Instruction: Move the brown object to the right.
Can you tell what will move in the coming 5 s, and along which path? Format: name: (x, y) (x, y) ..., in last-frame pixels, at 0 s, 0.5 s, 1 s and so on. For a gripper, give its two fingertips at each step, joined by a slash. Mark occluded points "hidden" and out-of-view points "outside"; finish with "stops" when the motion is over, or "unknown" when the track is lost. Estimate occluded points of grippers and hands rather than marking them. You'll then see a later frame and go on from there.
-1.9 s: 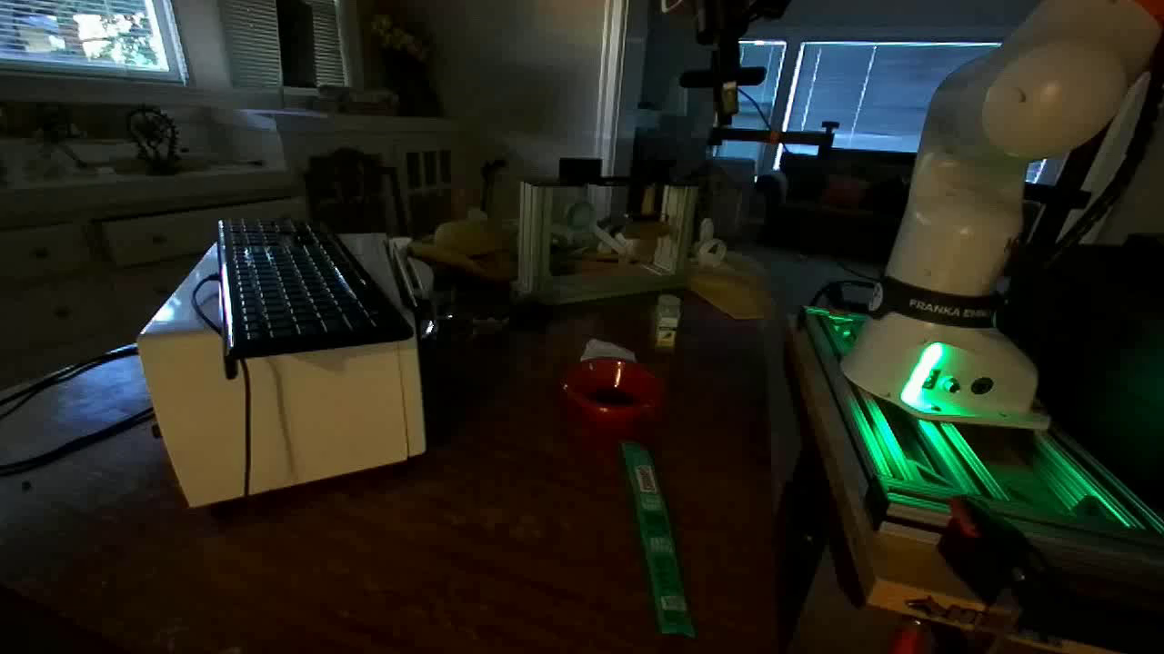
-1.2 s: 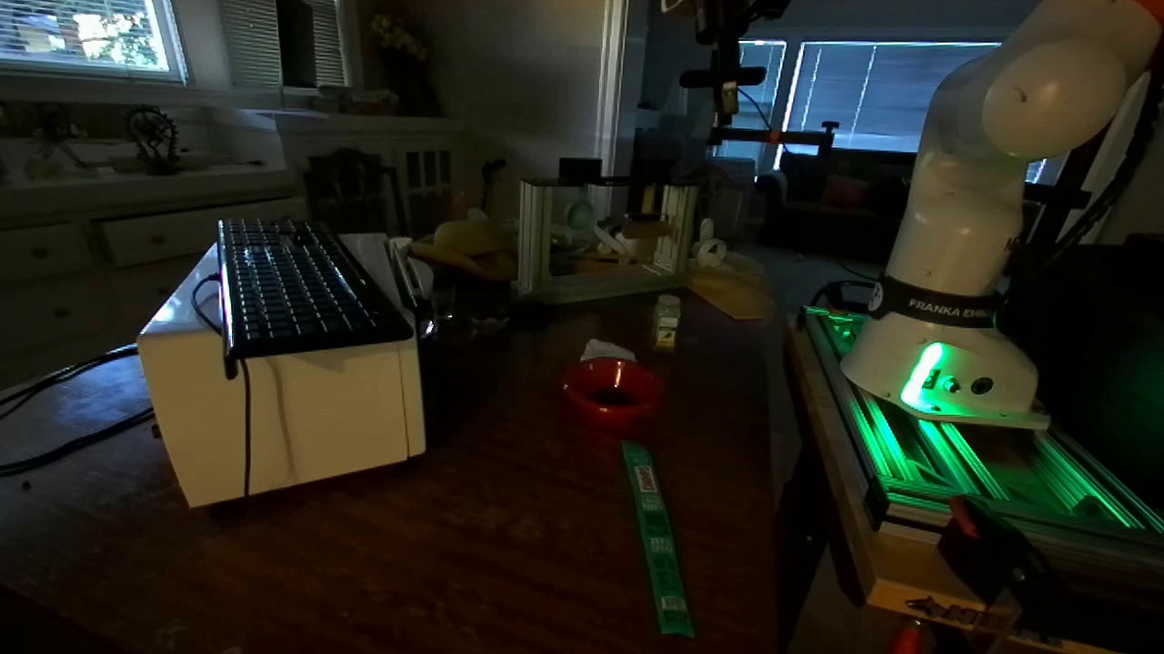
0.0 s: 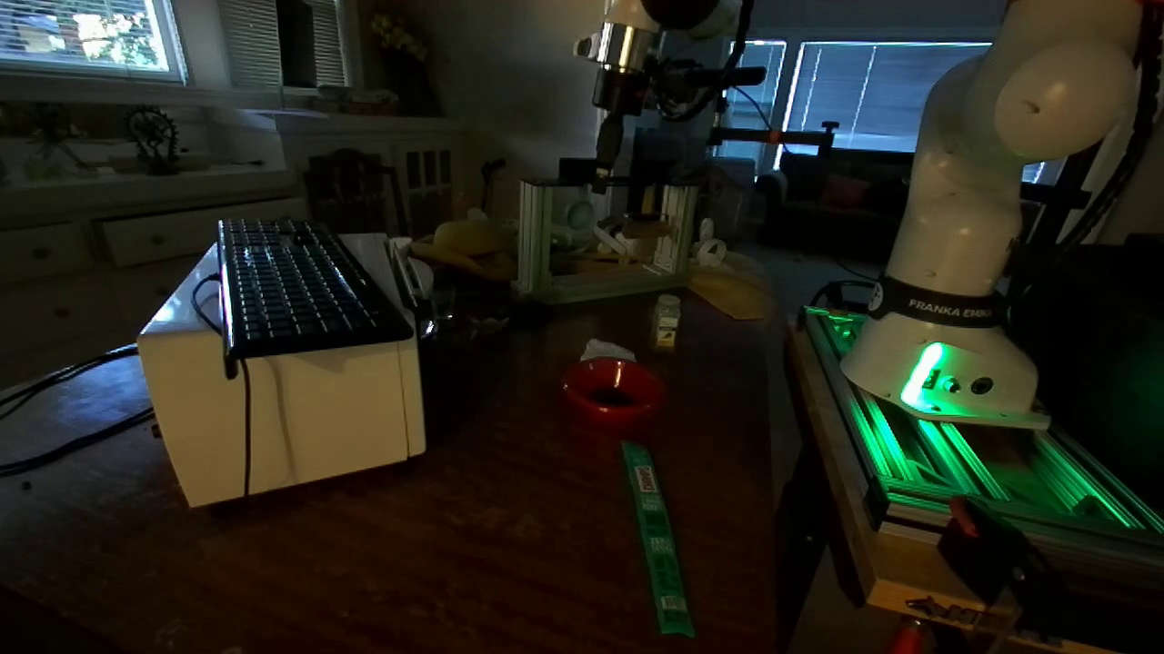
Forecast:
gripper: (600, 184)/(598, 194) (575, 212)/(568, 224) (570, 214)/(562, 225) (555, 236)/(544, 249) (523, 270)/(509, 286) (512, 295)/(498, 313) (505, 317)/(495, 331) (499, 323)/(488, 338) (495, 331)/(485, 344) (489, 339)/(483, 345) (492, 318)/(487, 322)

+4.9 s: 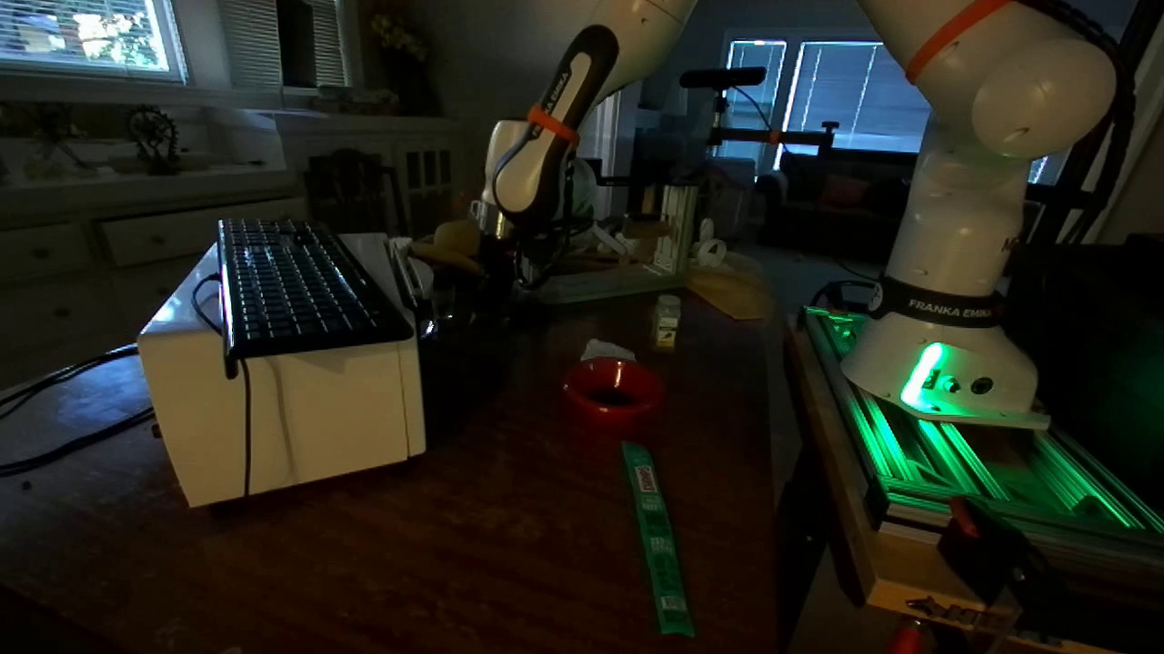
small dark brown object: (489, 316) (510, 277) (531, 232) (558, 219) (588, 227) (620, 242) (646, 265) (635, 274) (630, 291) (625, 303) (623, 307)
gripper: (490, 324)/(485, 328) (517, 275)/(511, 278) (542, 228)/(535, 230) (559, 211)/(552, 213) (596, 233)/(588, 235) (633, 246)/(623, 247) (649, 268)/(638, 268) (638, 277)/(628, 276) (631, 298)/(621, 296) (627, 310)/(618, 307) (621, 311)/(609, 307)

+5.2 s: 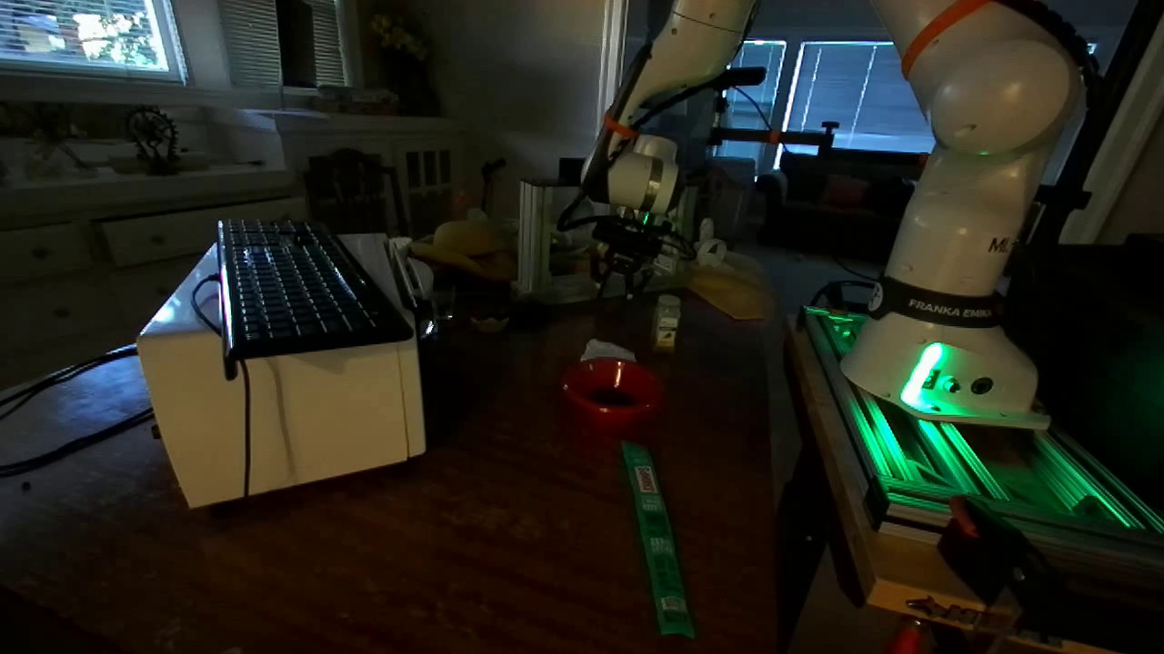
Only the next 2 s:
gripper: (621, 307)/(600, 300) (620, 284)/(582, 275) (620, 269)/(583, 267) (596, 216)/(564, 216) (585, 175)/(559, 169)

